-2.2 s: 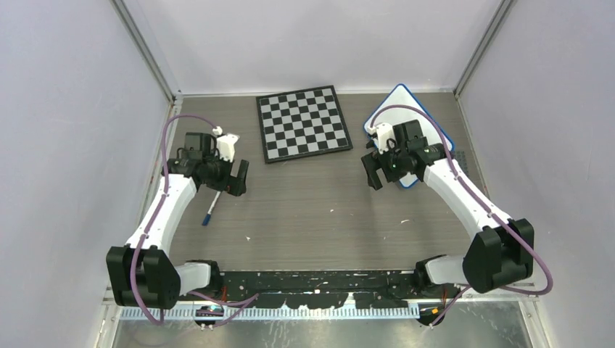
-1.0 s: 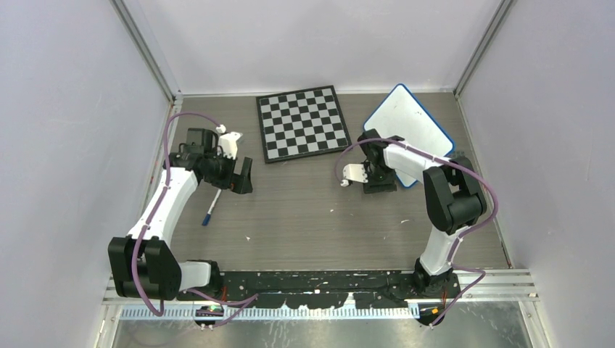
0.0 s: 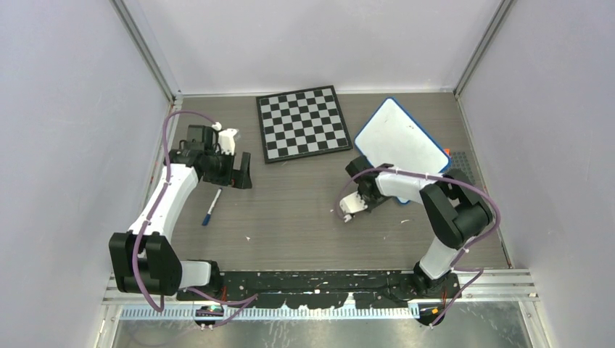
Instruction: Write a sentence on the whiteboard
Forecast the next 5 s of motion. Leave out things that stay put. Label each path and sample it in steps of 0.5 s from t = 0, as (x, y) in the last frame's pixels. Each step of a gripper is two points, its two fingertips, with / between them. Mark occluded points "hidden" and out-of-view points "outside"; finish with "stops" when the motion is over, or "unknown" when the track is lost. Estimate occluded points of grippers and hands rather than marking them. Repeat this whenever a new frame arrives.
blue-framed whiteboard: (402, 150) (376, 154) (371, 156) (371, 158) (370, 162) (369, 162) (367, 170) (359, 176) (347, 171) stops
black and white chessboard: (304, 123) (285, 126) (282, 126) stops
robot's left gripper: (226, 181)/(251, 185) (223, 178)/(249, 178) (250, 169)/(271, 172) (302, 170)/(314, 176) (325, 173)/(335, 180) (332, 177)/(336, 181) (328, 188)/(330, 189) (316, 199)/(318, 200) (315, 202)/(326, 205) (313, 202)/(334, 213) (303, 197)/(292, 221)
robot's right gripper: (386, 193)/(384, 190) (367, 207)/(363, 204) (366, 212)/(353, 189) (348, 210)/(356, 178) (369, 179)/(394, 162) (369, 177)/(395, 162) (371, 174)/(397, 159) (381, 161)/(413, 152) (388, 152)/(421, 150) (383, 158)/(415, 158) (389, 152)/(418, 156)

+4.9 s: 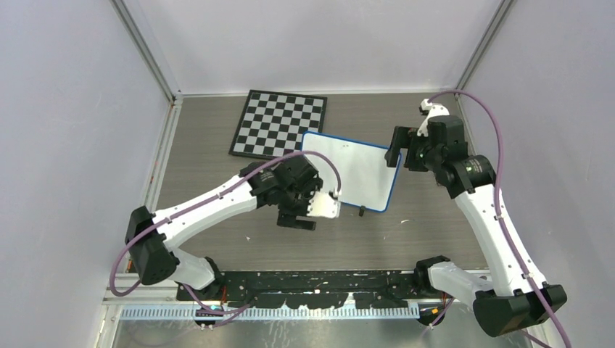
blue-framed whiteboard: (349, 172) (349, 172) (349, 172) (349, 171) (349, 170) (349, 167) (347, 163) (346, 167) (357, 197) (353, 193) (352, 193)
robot's left gripper: (301, 195)/(297, 222) (323, 210)/(306, 215) (327, 212)/(314, 214) (319, 203)/(307, 205) (321, 199)/(309, 202) (320, 195)/(312, 197) (323, 196)/(318, 197) (333, 209)/(329, 210) (329, 236)/(326, 235) stops

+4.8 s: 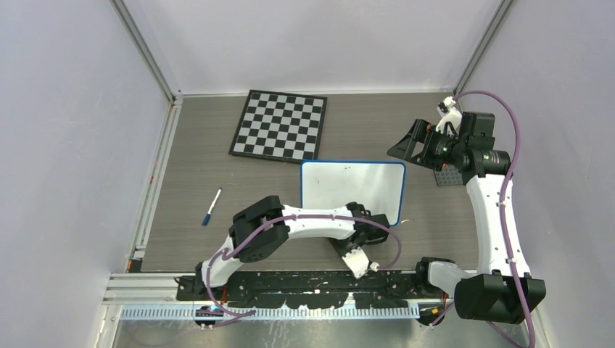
blue-framed whiteboard: (353, 193) (352, 192) (352, 192) (352, 191) (339, 193) (322, 191) (307, 187) stops
robot's left gripper: (330, 232)/(327, 234) (330, 230)/(312, 240) (335, 229)/(316, 232) (328, 225)/(323, 226) (322, 231)/(318, 231) (314, 234)/(311, 236) (300, 229)/(297, 230) (299, 229)/(293, 231) (328, 235)/(305, 253) (294, 132)/(309, 156) (187, 151)/(213, 154)

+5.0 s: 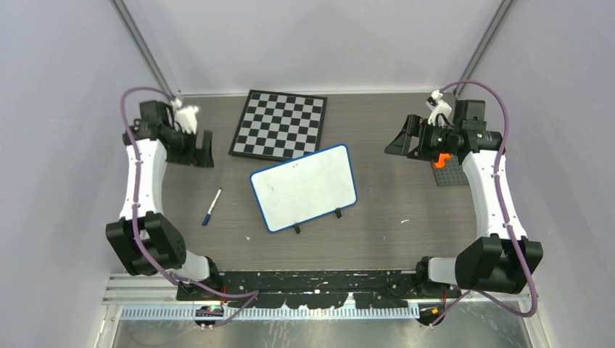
white marker: (212, 206) (212, 206) (212, 206) (239, 194) (281, 176) (304, 182) (311, 186) (312, 186) (316, 184) (344, 161) (342, 171)
blue marker cap: (207, 219) (207, 219) (205, 219) (227, 207) (264, 189) (285, 191) (293, 192) (294, 192) hidden (326, 160) (320, 175)
robot's left gripper: (189, 161)/(214, 164) (203, 203)/(214, 207) (209, 209)/(213, 210) (209, 173)/(209, 173) (275, 167)/(276, 168) (301, 186)/(301, 187) (308, 188)/(308, 189) (309, 187)/(310, 188) (304, 176)/(309, 196) (294, 158)/(305, 181) (313, 175)/(317, 192)
robot's right gripper: (386, 150)/(407, 155) (376, 156)/(397, 159) (375, 158)/(395, 160) (366, 151)/(384, 151) (338, 149)/(349, 151) (319, 171)/(328, 171) (312, 184)/(318, 183) (310, 187)/(315, 187) (316, 182)/(317, 182) (344, 161)/(346, 161) (338, 172)/(339, 171)

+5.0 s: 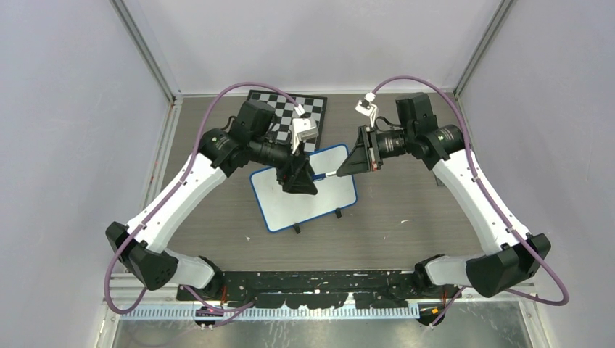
blue-framed whiteboard: (304, 187) (304, 187) (304, 187) (304, 187) (304, 187) (304, 187) (304, 187) (304, 188) (306, 189) (313, 193) (319, 197)
white marker: (341, 172) (344, 174) (350, 162) (361, 156) (364, 153) (363, 156) (363, 159) (363, 160) (364, 162) (364, 166) (364, 173)
blue marker cap: (319, 177) (312, 181) (271, 171) (216, 170) hidden hidden (218, 203) (218, 203) (218, 203) (218, 203) hidden
robot's left gripper: (314, 175)/(318, 191) (320, 186)/(320, 187) (271, 168)/(272, 169) (214, 183)/(216, 183) (216, 202)/(218, 203) (216, 199)/(223, 204) (240, 171)/(246, 172) (267, 181)/(273, 181) (282, 191)/(289, 191) (289, 197)/(295, 198) (295, 199)/(301, 201)
robot's right gripper: (337, 174)/(338, 173) (339, 178)/(340, 177) (355, 162)/(355, 161) (363, 158)/(364, 157) (365, 154)/(367, 154) (364, 158)/(366, 158) (364, 159)/(366, 159) (364, 161)/(366, 161) (365, 162)/(366, 162) (365, 166)/(367, 166) (365, 175)/(367, 174)

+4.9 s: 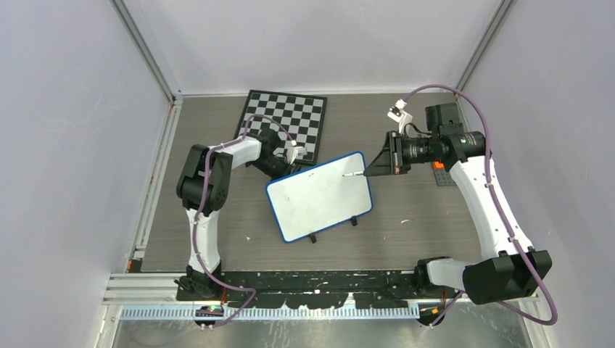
white marker: (364, 172) (361, 179) (345, 193) (330, 200) (320, 199) (311, 194) (304, 194) (298, 190) (297, 189) (298, 190) (301, 197)
robot's left gripper: (295, 199)/(300, 201) (273, 172)/(284, 175) (239, 165)/(258, 172) (252, 177)/(266, 183) (271, 185)/(276, 187) (282, 188)/(283, 188) (274, 180)/(277, 182) stops
robot's right gripper: (365, 173)/(367, 173) (365, 180)/(366, 179) (343, 193)/(345, 191) (327, 201)/(328, 198) (314, 201)/(315, 198) (306, 192)/(308, 190) (301, 196)/(303, 193) (295, 191)/(296, 189) (293, 190)/(295, 188) (292, 190)/(294, 187) (297, 199)/(299, 197)

